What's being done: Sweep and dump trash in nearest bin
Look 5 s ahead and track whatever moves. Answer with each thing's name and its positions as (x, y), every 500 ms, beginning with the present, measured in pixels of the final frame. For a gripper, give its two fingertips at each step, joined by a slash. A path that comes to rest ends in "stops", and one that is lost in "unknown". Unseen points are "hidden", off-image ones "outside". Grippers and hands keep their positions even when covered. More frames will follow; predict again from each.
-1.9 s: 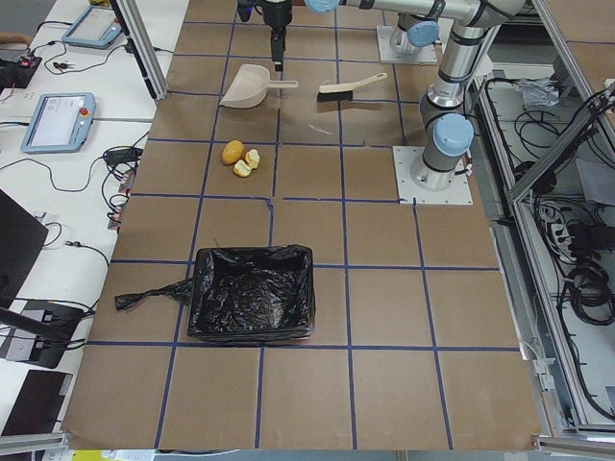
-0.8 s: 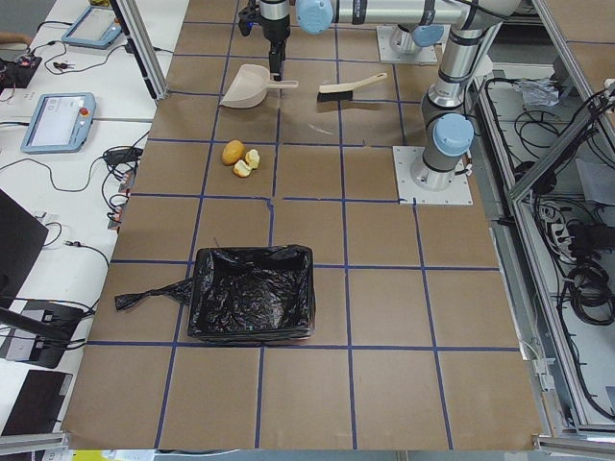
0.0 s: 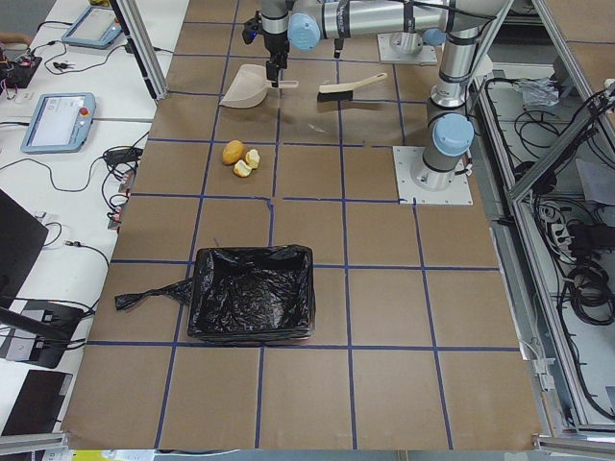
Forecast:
beige dustpan: (252, 86) (252, 86) (252, 86) (252, 86) (252, 86) (251, 86) (251, 86) (244, 83) (232, 83) (226, 90) (229, 106)
robot's left gripper: (276, 88)/(284, 71) (268, 86)/(277, 69) (276, 86)/(284, 70) (284, 87)/(293, 72) (286, 93)/(295, 78) (288, 94)/(294, 82) (289, 93)/(293, 85) (285, 88)/(288, 83) (270, 90)/(273, 84) (266, 101)/(270, 96) (267, 112)/(273, 107)
robot's right gripper: (334, 59)/(335, 47) (350, 77)/(349, 65) (358, 84)/(356, 72) (366, 88)/(363, 74) (369, 90)/(365, 77) (370, 91)/(366, 78) (369, 90)/(365, 79) (371, 91)/(367, 79) (371, 92)/(367, 80) (369, 91)/(367, 85) (366, 89)/(365, 86)

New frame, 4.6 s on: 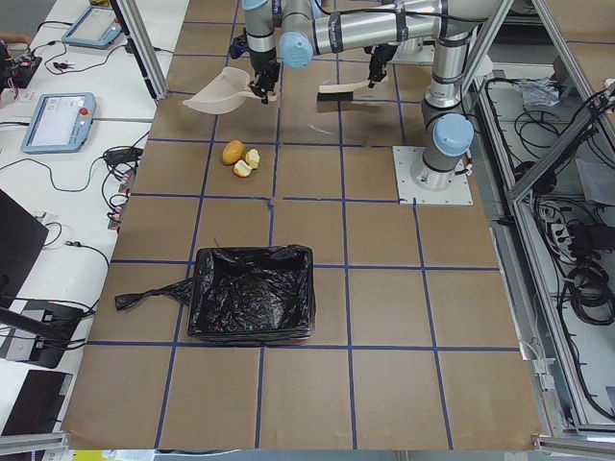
beige dustpan: (224, 92) (231, 110) (238, 129) (242, 158) (245, 182) (245, 186) (244, 190) stops
hand brush with black bristles: (347, 89) (337, 85) (325, 82) (291, 89) (262, 97) (253, 106) (243, 116) (242, 127) (250, 139) (257, 151) (269, 155)
orange-brown potato: (233, 153) (233, 153) (233, 153) (233, 153) (233, 153) (233, 153) (233, 153) (229, 155) (222, 160) (215, 166) (215, 167)
robot's left gripper: (266, 104)/(271, 99) (267, 117)/(273, 111) (276, 150)/(284, 144) (287, 188)/(295, 181) (281, 208)/(290, 202) (267, 223)/(277, 219) (259, 222)/(269, 220) (260, 226)/(270, 222) (263, 225)/(273, 221) (263, 220)/(272, 217) (262, 219)/(271, 215)
robot's right gripper: (369, 90)/(367, 86) (364, 88)/(363, 84) (350, 83)/(348, 79) (312, 96)/(311, 92) (282, 96)/(282, 92) (262, 104)/(263, 100) (259, 116)/(259, 112) (264, 124)/(264, 120) (268, 138)/(268, 134) (279, 155)/(279, 150) (287, 161)/(288, 156)

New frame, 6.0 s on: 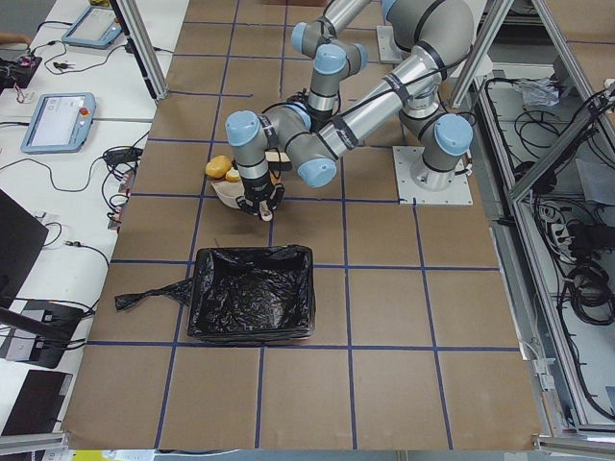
hand brush with black bristles: (295, 156) (272, 148) (248, 140) (225, 132) (229, 142) (235, 151) (243, 159) (258, 167) (256, 160) (245, 144) (231, 118)
orange-brown potato: (218, 166) (218, 166) (217, 165) (216, 164) (216, 166) (214, 171) (215, 177) (223, 184) (227, 185) stops
yellow bread piece: (234, 175) (233, 174) (232, 174) (231, 174) (232, 175) (234, 177) (237, 180) (241, 186) hidden hidden hidden
robot's right gripper: (307, 158)/(309, 154) (287, 130)/(287, 125) (253, 114)/(253, 110) (248, 130)/(248, 125) (255, 140)/(254, 136) (256, 148)/(255, 143) (268, 157)/(267, 152) (285, 166)/(284, 161) (295, 168)/(294, 163) (280, 149)/(278, 144) (254, 114)/(254, 109)

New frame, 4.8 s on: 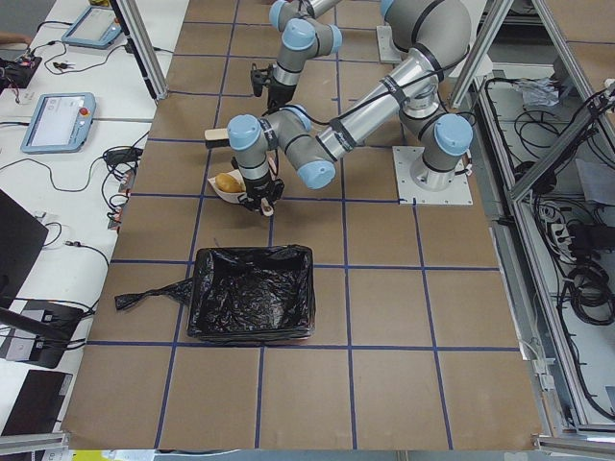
beige dustpan: (241, 186) (239, 184) (233, 184) (226, 185) (223, 192) (239, 229) (253, 252) (268, 276) (281, 298) (283, 305) (285, 312)
hand brush with black bristles: (239, 135) (221, 97) (246, 79) (276, 63) (303, 54) (320, 74) (321, 78) (323, 82) (324, 86) (329, 87) (333, 88)
orange-brown potato: (229, 182) (228, 180) (222, 184) (216, 188) (214, 200) (235, 241) (249, 264) (263, 288) (275, 308) (264, 304) (254, 299)
yellow bread piece: hidden hidden hidden hidden (234, 176) (251, 210) (264, 231) (276, 253) (288, 272) (291, 279) (294, 285)
yellow bread piece: hidden hidden hidden hidden (235, 196) (253, 233) (268, 254) (282, 275) (295, 294) (295, 297) (295, 300)
robot's left gripper: (263, 214)/(272, 210) (263, 211)/(271, 207) (261, 211)/(269, 207) (256, 213)/(265, 207) (268, 226)/(275, 219) (297, 263)/(303, 254) (331, 292)/(336, 281) (349, 308)/(353, 296) (343, 321)/(348, 310) (341, 327)/(348, 316) (343, 330)/(350, 319)
robot's right gripper: (268, 129)/(267, 124) (245, 96)/(245, 91) (248, 66)/(249, 61) (289, 56)/(290, 52) (328, 50)/(328, 45) (344, 72)/(344, 68) (349, 82)/(349, 78) (349, 84)/(348, 80) (346, 85)/(345, 81) (350, 86)/(349, 82) (357, 88)/(356, 84)

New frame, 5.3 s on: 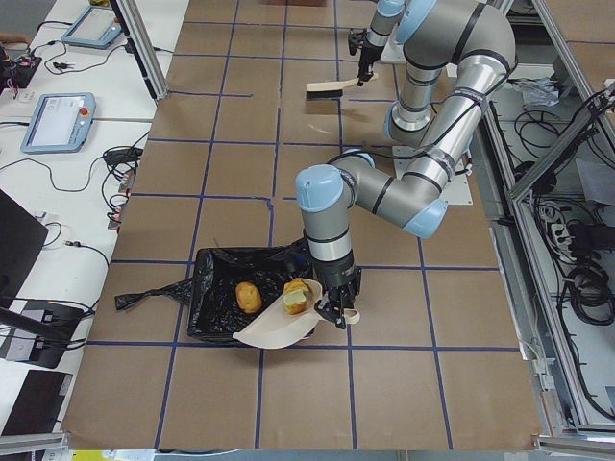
beige dustpan: (286, 317) (285, 310) (283, 304) (274, 299) (269, 296) (264, 293) (261, 273) (258, 239) (248, 204) (234, 170) (223, 142)
yellow bread piece: (296, 289) (297, 281) (298, 274) (292, 274) hidden hidden hidden (273, 289) stops
yellow bread piece: (295, 302) (296, 293) (295, 284) (288, 281) (282, 278) (277, 274) stops
robot's left gripper: (342, 327)/(350, 317) (338, 308)/(347, 299) (335, 303)/(345, 295) (321, 292)/(333, 284) (303, 286)/(315, 280) (294, 286)/(307, 280) (299, 269)/(312, 263) (304, 234)/(317, 230) (293, 210)/(305, 206) (267, 187)/(278, 183) (257, 160)/(266, 155)
robot's right gripper: (358, 88)/(357, 84) (359, 89)/(358, 85) (359, 90)/(358, 86) (359, 90)/(358, 86) (359, 91)/(359, 87) (359, 91)/(359, 87) (359, 92)/(357, 83) (348, 85)/(346, 72) (332, 57)/(331, 43) (315, 11)/outside outside

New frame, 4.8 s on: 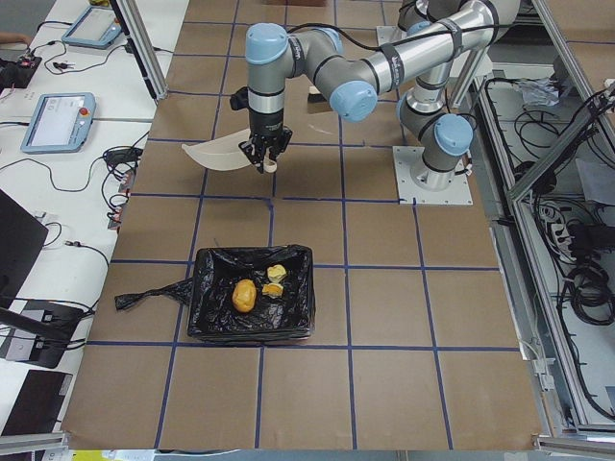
beige dustpan: (226, 152) (219, 130) (212, 109) (217, 98) (225, 91) (233, 84) (236, 85) (238, 87) stops
robot's left gripper: (262, 172)/(272, 168) (252, 146)/(259, 141) (252, 119)/(257, 113) (256, 98)/(259, 93) (266, 93)/(267, 87) (273, 89)/(275, 84) (277, 89)/(279, 84) (279, 89)/(281, 81) (273, 93)/(275, 77) (283, 92)/(284, 74) (290, 74)/(291, 57)

